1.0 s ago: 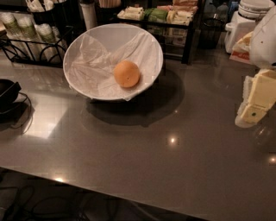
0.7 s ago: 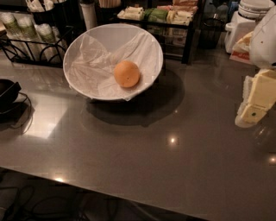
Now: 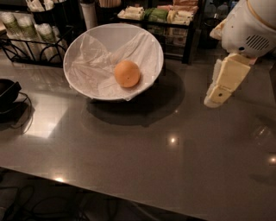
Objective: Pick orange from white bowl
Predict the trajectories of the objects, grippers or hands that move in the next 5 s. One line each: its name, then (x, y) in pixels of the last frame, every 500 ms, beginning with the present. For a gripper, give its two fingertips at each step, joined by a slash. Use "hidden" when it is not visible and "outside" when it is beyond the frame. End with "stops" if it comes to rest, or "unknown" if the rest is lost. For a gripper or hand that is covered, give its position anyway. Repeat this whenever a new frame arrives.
robot gripper with cream fingers: (210, 104)/(212, 35) (194, 93)/(199, 25) (178, 83)/(187, 16) (161, 70)/(173, 10) (155, 65)/(167, 9) (147, 66)/(161, 17) (140, 70)/(154, 25) (135, 77)/(143, 31) (132, 81)/(134, 35) (128, 80)/(129, 37) (127, 80)/(129, 42)

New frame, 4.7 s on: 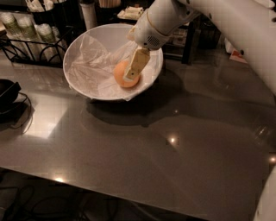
orange: (127, 74) (127, 74) (127, 74) (127, 74) (127, 73) (127, 73) (126, 73) (126, 72) (125, 69) (121, 57) (119, 48)
robot gripper with cream fingers: (128, 79)/(129, 37) (127, 80)/(129, 45) (127, 82)/(129, 51) (127, 85)/(129, 55) (127, 88)/(128, 60) (126, 88)/(127, 62) (125, 88)/(126, 64) (125, 87)/(126, 63) (124, 83)/(125, 59) (121, 74)/(121, 46) (118, 66)/(118, 35)

